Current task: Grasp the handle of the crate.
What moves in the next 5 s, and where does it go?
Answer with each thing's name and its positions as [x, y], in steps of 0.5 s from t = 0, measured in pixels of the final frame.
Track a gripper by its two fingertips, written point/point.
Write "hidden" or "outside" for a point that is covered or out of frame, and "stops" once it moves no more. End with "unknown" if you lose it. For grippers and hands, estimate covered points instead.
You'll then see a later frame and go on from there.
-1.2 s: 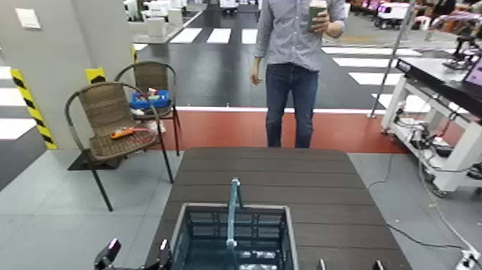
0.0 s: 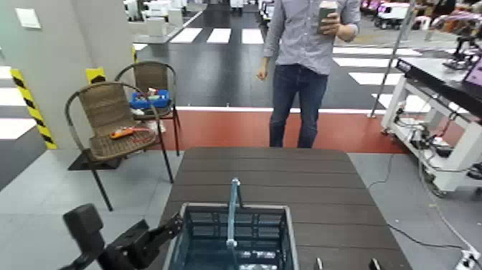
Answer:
blue plastic crate with handle: [233, 241] [233, 241] [233, 241] [233, 241] [233, 241] [233, 241] [233, 241] [230, 235] [233, 239] [237, 247] [239, 252]
robot's left gripper: [140, 228]/[175, 221] [167, 217]/[192, 205] [192, 217]/[209, 201] [210, 214]/[220, 195] [218, 214]/[229, 195] [232, 214]/[239, 201] [241, 209]/[242, 207] [241, 207]/[242, 205] [240, 206]/[241, 204] [247, 217]/[248, 215] [249, 235]/[249, 232]

